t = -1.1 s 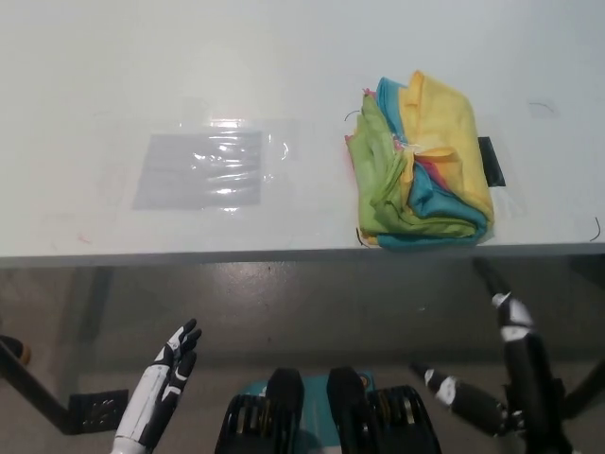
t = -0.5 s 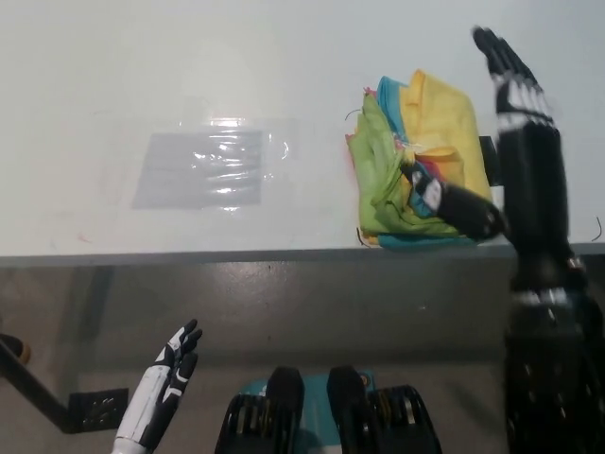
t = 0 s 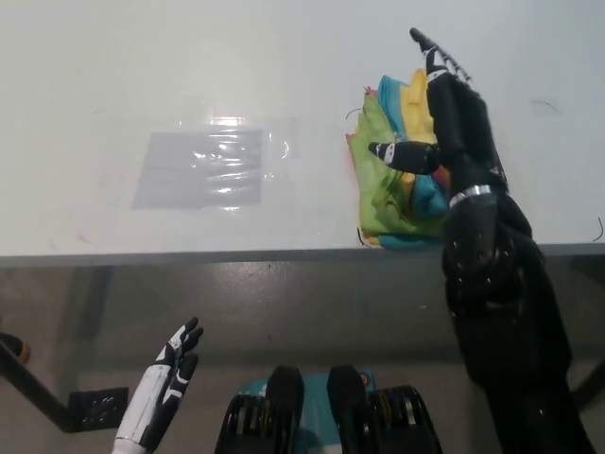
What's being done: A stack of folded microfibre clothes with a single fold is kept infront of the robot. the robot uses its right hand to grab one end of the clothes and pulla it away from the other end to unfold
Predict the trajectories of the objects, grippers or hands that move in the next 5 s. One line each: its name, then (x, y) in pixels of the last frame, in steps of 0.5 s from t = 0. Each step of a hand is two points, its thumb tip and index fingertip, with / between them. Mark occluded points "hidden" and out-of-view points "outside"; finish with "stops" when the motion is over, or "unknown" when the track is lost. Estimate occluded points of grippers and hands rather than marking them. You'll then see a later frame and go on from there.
stack of multicoloured microfibre cloths: (422, 166) (423, 165) (431, 163) (442, 164) (437, 170) (455, 175) (511, 189) stops
left robot hand: (194, 355)/(196, 318) (195, 354)/(196, 316) (195, 350)/(198, 313) (197, 342)/(199, 305) (197, 338)/(199, 302) (195, 338)/(198, 302) (187, 338)/(190, 302) (183, 340)/(186, 304) (185, 340)/(188, 304) (188, 340)/(191, 304) (193, 339)/(196, 303)
right robot hand: (370, 147)/(412, 30) (370, 181)/(407, 95) (389, 171)/(427, 113) (427, 134)/(451, 106) (454, 118)/(461, 106) (484, 115)/(499, 100) outside (595, 151)/(603, 109) (506, 277)/(603, 213) (405, 382)/(477, 272) (388, 412)/(437, 308)

